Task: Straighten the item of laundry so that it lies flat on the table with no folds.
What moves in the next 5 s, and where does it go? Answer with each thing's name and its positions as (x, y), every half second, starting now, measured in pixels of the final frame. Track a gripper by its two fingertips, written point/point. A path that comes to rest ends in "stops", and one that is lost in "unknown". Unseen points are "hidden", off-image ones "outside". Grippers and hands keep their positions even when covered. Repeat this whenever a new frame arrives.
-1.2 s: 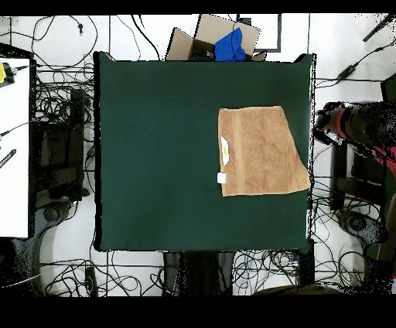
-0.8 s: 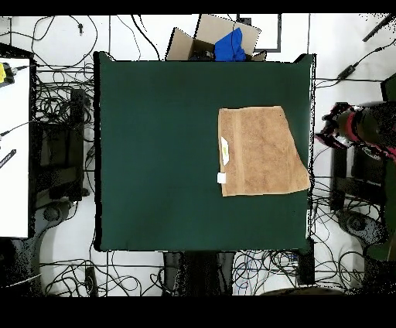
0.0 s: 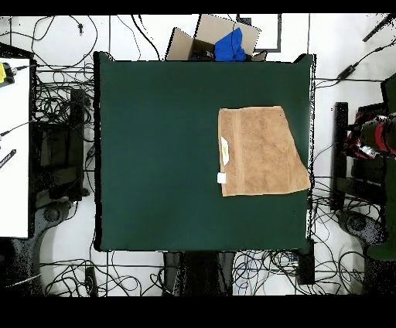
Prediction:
gripper: (344, 143)/(350, 130) (338, 146)/(345, 133) (324, 151)/(330, 139) (315, 155)/(321, 142) (315, 155)/(320, 143) (311, 159)/(317, 146) (303, 164)/(309, 152) (293, 170)/(298, 158) (280, 172)/(286, 160) (267, 162)/(272, 150) (257, 159)/(261, 148)

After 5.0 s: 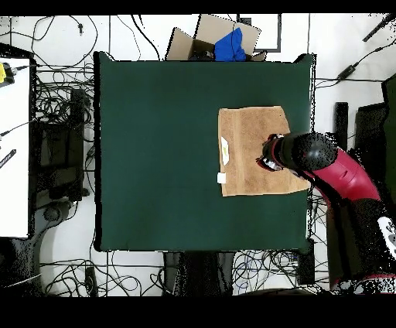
gripper: (257, 159)/(262, 147) (253, 159)/(257, 148) (252, 156)/(256, 145) (252, 154)/(256, 143) (249, 156)/(253, 145) (243, 160)/(248, 149) (237, 166)/(241, 156) stops

